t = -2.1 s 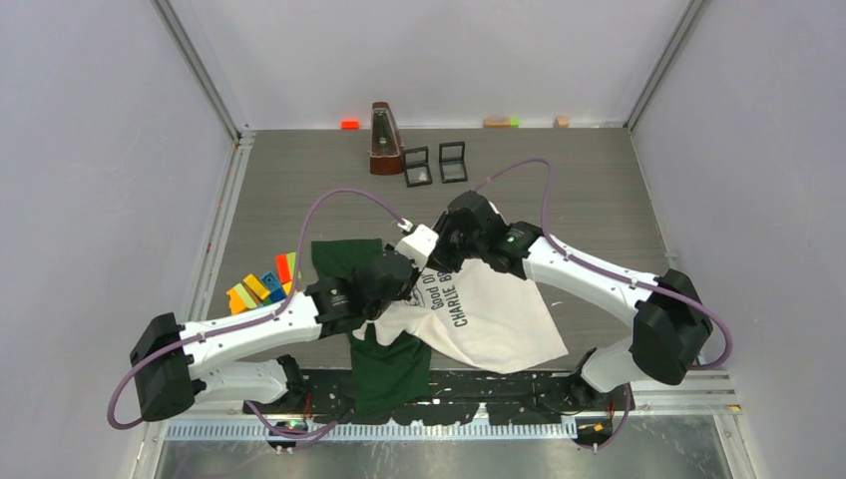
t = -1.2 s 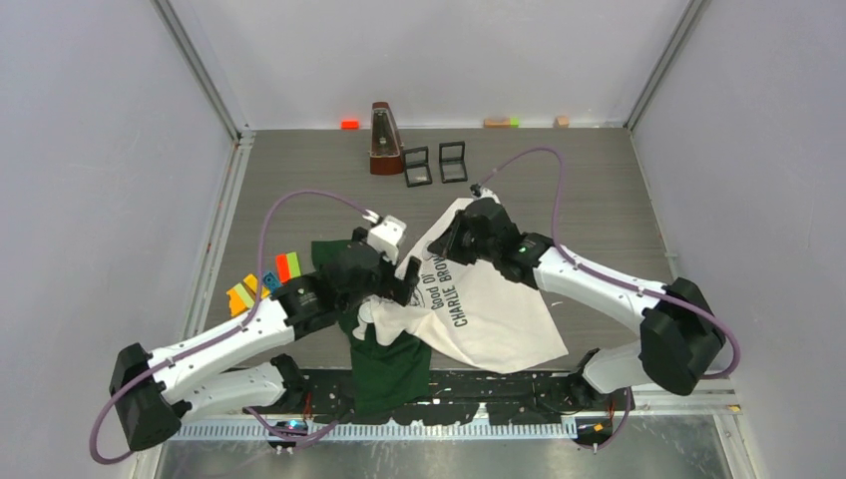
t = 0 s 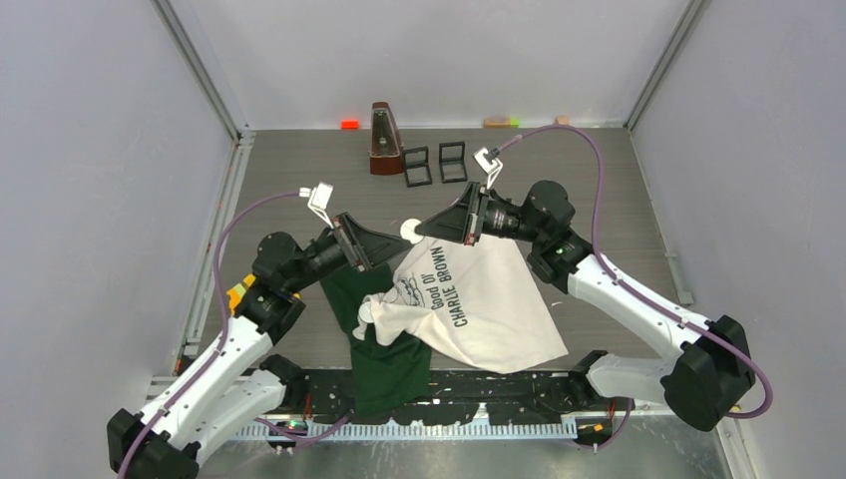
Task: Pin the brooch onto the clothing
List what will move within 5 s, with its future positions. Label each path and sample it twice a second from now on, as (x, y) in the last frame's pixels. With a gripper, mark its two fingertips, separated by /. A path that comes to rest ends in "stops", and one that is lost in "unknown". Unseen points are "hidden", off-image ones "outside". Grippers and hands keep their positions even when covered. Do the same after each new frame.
round brooch: (411, 230) (413, 235) (414, 236) (414, 236) (414, 239) (398, 245) (368, 255) (345, 275) (338, 299) (353, 314) (366, 311)
robot's left gripper: (404, 238)/(408, 239) (406, 234)/(406, 234) (407, 235)/(407, 235) (408, 236)/(408, 236) (408, 240)/(408, 240) (394, 243)/(395, 243) (360, 251)/(361, 251) (341, 276)/(342, 276) (334, 300)/(335, 300) (343, 316)/(344, 316) (367, 310)/(368, 310)
robot's right gripper: (417, 229)/(417, 229) (418, 233)/(418, 233) (417, 233)/(418, 233) (418, 234)/(418, 234) (417, 239)/(418, 239) (416, 243)/(425, 241) (414, 292)/(430, 283) (386, 351)/(403, 335) (376, 330)/(389, 320) (393, 291)/(394, 291) (390, 279)/(392, 279)

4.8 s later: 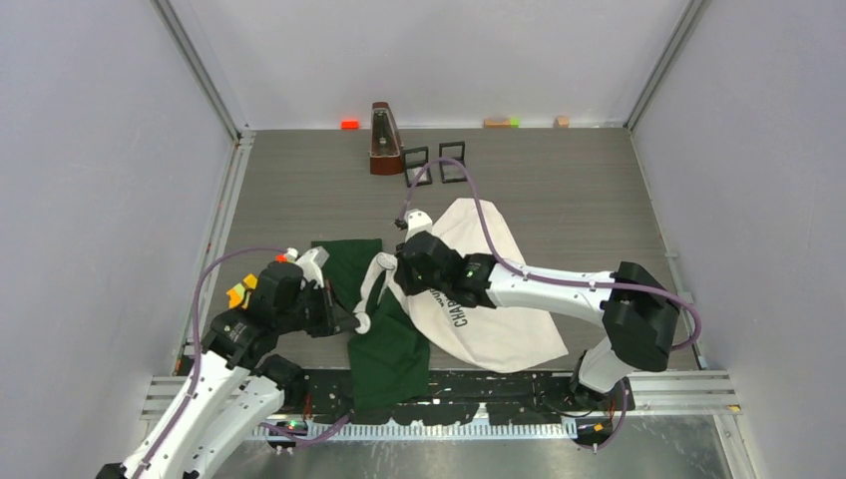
round brooch: (361, 322) (371, 301) (372, 294) (371, 295) hidden hidden hidden hidden hidden hidden hidden
robot's left gripper: (357, 321)/(358, 321) (368, 298)/(368, 298) stops
robot's right gripper: (397, 278)/(398, 277) (388, 282)/(397, 279) (390, 293)/(401, 289) (390, 293)/(391, 293) (382, 297)/(382, 297) (381, 305)/(381, 305) (380, 305)/(380, 305) (380, 307)/(380, 307) (378, 311)/(378, 311) stops

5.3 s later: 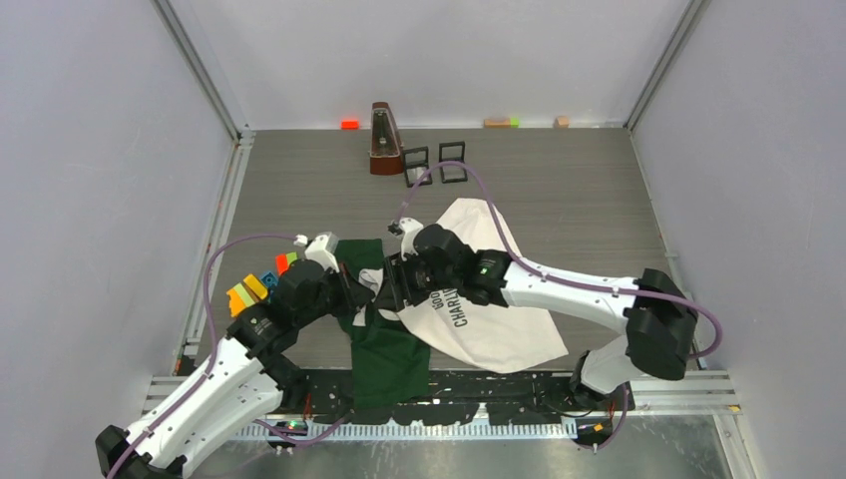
robot's right gripper: (376, 305)/(390, 297) (385, 302)/(397, 295) (388, 298)/(388, 297) (384, 303)/(384, 303) (380, 309)/(380, 309) (378, 313)/(378, 313) (376, 314)/(376, 314) (375, 316)/(375, 316) (372, 316)/(372, 316) (372, 313)/(373, 314) (382, 282)/(393, 280)

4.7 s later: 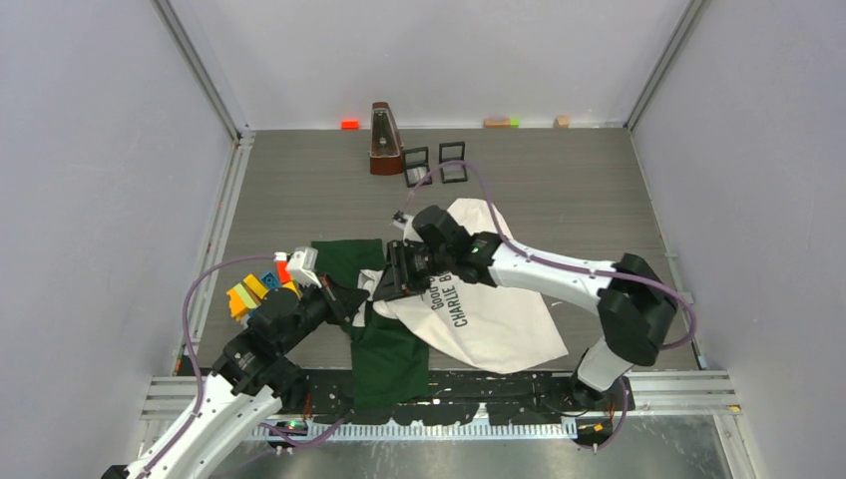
robot's left gripper: (366, 290)/(367, 290) (367, 288)/(368, 288) (370, 287)/(370, 287) (371, 289)/(372, 289) (372, 290)/(373, 290) (372, 292)/(373, 292) (371, 290)/(372, 290) (372, 290)/(372, 290) (386, 276)/(387, 276) (393, 281)/(393, 281) (393, 285)/(393, 285)
robot's right gripper: (375, 297)/(385, 297) (386, 289)/(395, 287) (383, 291)/(394, 286) (387, 292)/(388, 292) (386, 298)/(386, 298) (383, 304)/(383, 304) (381, 303)/(381, 303) (385, 299)/(388, 299) (418, 287)/(431, 273) (417, 288)/(427, 268) (403, 295)/(407, 274)

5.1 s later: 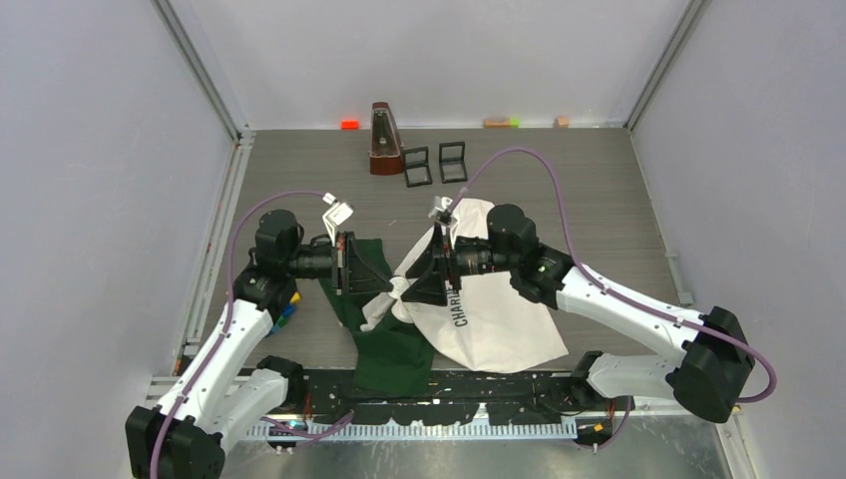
round brooch: (398, 286) (398, 286) (397, 285) (395, 281) (395, 279) (395, 276) (395, 274) (395, 273) (395, 270) (412, 264) (414, 263)
robot's left gripper: (393, 285)/(393, 285) (393, 284)/(393, 285) (392, 283)/(392, 284) (391, 280)/(391, 281) (391, 277)/(391, 277) (391, 275)/(392, 275) (391, 272)/(391, 273) (391, 271)/(391, 271) (391, 268)/(391, 269) (377, 268)/(390, 274) (324, 257)/(357, 246)
robot's right gripper: (402, 296)/(405, 275) (398, 299)/(401, 283) (396, 291)/(397, 286) (394, 286)/(396, 282) (396, 281)/(398, 277) (398, 278)/(400, 275) (398, 275)/(401, 272) (399, 272)/(402, 270) (400, 269)/(403, 267) (429, 256)/(448, 246) (475, 217)/(507, 214)

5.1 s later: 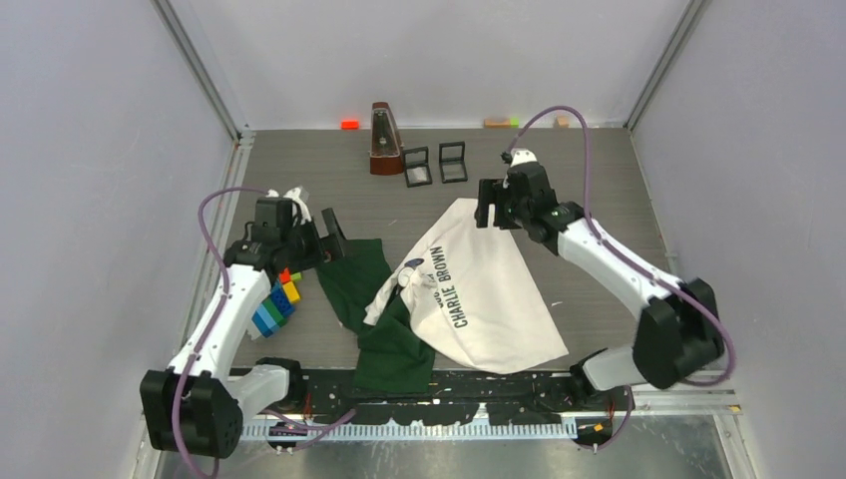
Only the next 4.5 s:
round brooch: (414, 263) (414, 263) (414, 263) (409, 264) (397, 266) hidden hidden (383, 287) stops
white and green Charlie Brown shirt: (447, 300) (447, 300) (447, 300) (443, 279) (434, 220) (442, 239) (447, 259) (435, 267) (435, 278) (436, 278)
robot's left gripper: (318, 261)/(352, 249) (307, 280)/(340, 262) (313, 277)/(337, 264) (328, 264)/(329, 264) (283, 144)/(283, 144) (184, 97)/(185, 98) (158, 84)/(160, 84) (323, 135)/(345, 136) (316, 162)/(350, 158) (263, 191)/(304, 179)
robot's right gripper: (478, 215)/(509, 214) (482, 201)/(508, 201) (474, 207)/(497, 208) (483, 210)/(483, 210) (527, 129)/(527, 129) (657, 109)/(657, 109) (729, 108)/(730, 108) (547, 162)/(565, 163) (530, 174)/(560, 180) (579, 158)/(616, 172)

